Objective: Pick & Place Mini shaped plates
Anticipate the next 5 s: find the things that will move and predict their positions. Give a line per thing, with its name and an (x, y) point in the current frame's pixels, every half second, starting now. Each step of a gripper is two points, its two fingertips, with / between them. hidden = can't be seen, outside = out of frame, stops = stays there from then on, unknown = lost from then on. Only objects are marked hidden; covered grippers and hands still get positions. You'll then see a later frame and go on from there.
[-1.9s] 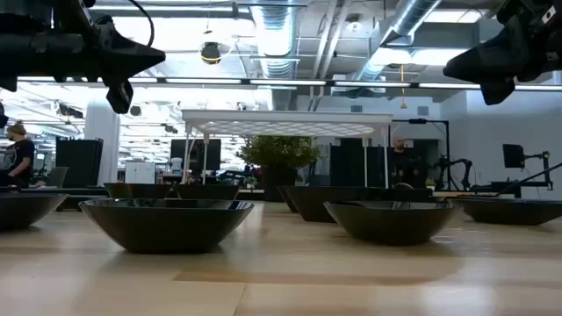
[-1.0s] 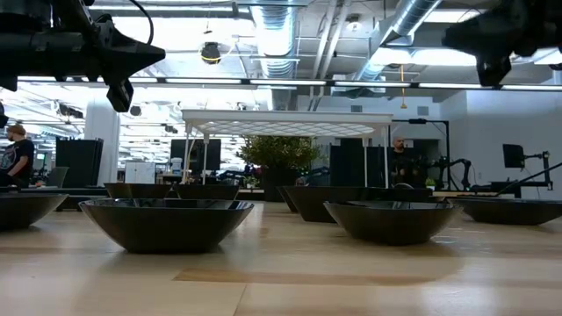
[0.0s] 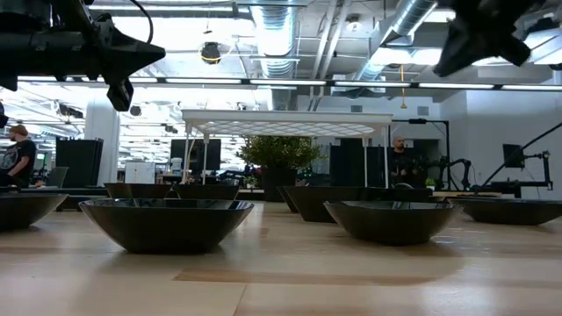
robot's right gripper: (436, 71)/(441, 74) (456, 118)/(464, 120) (473, 132)/(481, 133) (483, 169)/(492, 169) (476, 190)/(492, 190) (470, 206)/(489, 204) (473, 211)/(491, 208) (476, 211)/(489, 209) (480, 210)/(486, 209) (482, 209)/(485, 208) (488, 202)/(488, 202)

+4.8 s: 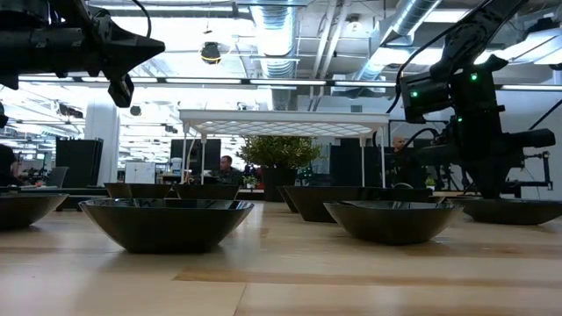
mini black shaped plate: hidden (472, 170) (453, 140) (409, 94) (357, 51) (342, 51) (309, 79) (279, 98) (280, 113) (281, 120) (281, 124)
robot's right gripper: (485, 204)/(486, 204) (481, 177)/(481, 177) (471, 130)/(471, 130) (412, 76)/(412, 76) (370, 49)/(370, 49) (352, 52)/(352, 52) (316, 80)/(316, 80) (286, 102)/(286, 102) (289, 112)/(289, 112) (294, 117)/(294, 117) (292, 115)/(295, 118)

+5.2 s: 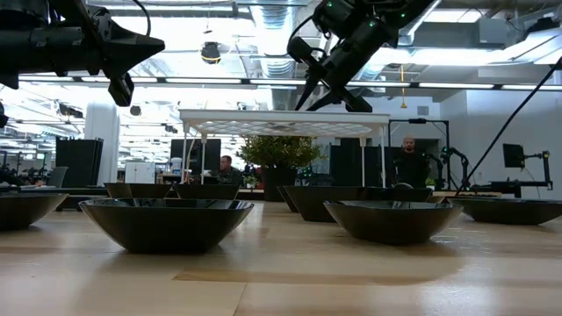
robot's right gripper: (291, 115)/(296, 119) (292, 110)/(296, 115) (297, 96)/(301, 100) (290, 85)/(295, 90) (288, 76)/(293, 82) (302, 28)/(305, 35) (352, 12)/(355, 18) (374, 5)/(378, 11) (408, 44)/(413, 49) (435, 66)/(443, 70) (446, 117)/(456, 119)

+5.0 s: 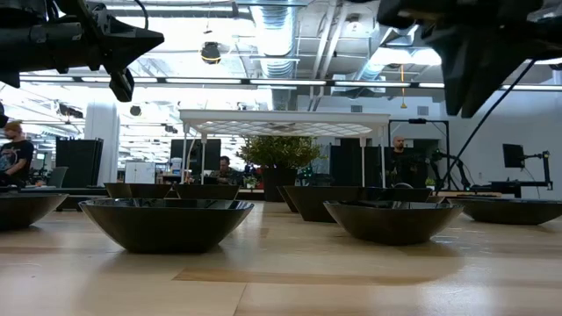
robot's left gripper: (166, 78)/(166, 77) (166, 77)/(166, 76) (166, 75)/(165, 74) (166, 75)/(165, 74) (166, 75)/(165, 74) (166, 74)/(165, 73) (166, 73)/(165, 73) (165, 71)/(165, 70) (165, 70)/(164, 69) (164, 66)/(164, 65) (164, 65)/(163, 64)
robot's right gripper: (446, 117)/(456, 119) (461, 142)/(474, 144) (539, 100)/(557, 103) (510, 69)/(523, 72) (450, 90)/(461, 94) (446, 136)/(457, 140) (445, 162)/(461, 168) (433, 165)/(460, 175) (431, 175)/(459, 186) (431, 209)/(461, 219) (429, 205)/(459, 216)

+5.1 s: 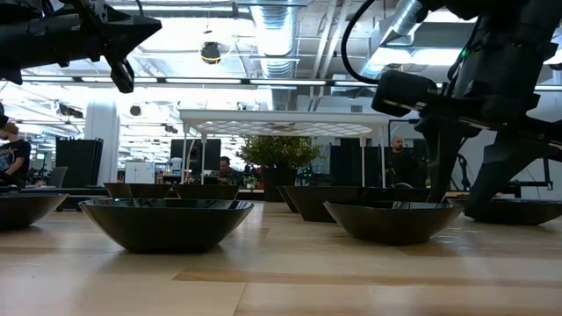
mini black shaped plate: hidden hidden hidden hidden hidden hidden (423, 211) (424, 192) (397, 116) (333, 55) (280, 30)
robot's right gripper: (430, 206)/(460, 216) (423, 190)/(454, 201) (455, 183)/(485, 188) (426, 210)/(454, 216) (427, 227)/(454, 233) (433, 227)/(447, 230) (448, 216)/(449, 216) (448, 191)/(448, 191) (418, 109)/(418, 109) (349, 51)/(349, 51) (292, 36)/(292, 36)

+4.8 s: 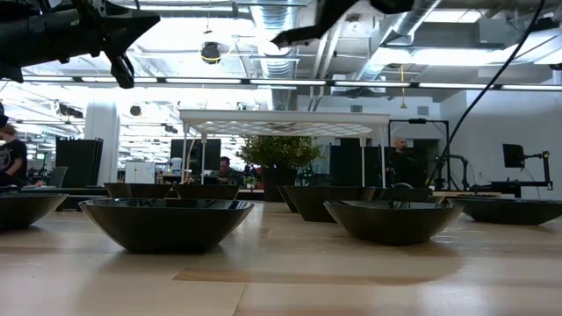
mini black shaped plate: (297, 36) (255, 22) (265, 47) (273, 72) (280, 96) (281, 95) (282, 94) (284, 93) (273, 86) (257, 74) (257, 72)
robot's right gripper: (314, 42)/(314, 42) (271, 31)/(271, 31) (280, 54)/(280, 54) (295, 79)/(295, 79) (292, 98)/(292, 98) (295, 99)/(295, 99) (293, 95)/(293, 95) (295, 93)/(295, 93) (288, 89)/(288, 89) (264, 74)/(264, 74) (275, 75)/(275, 75)

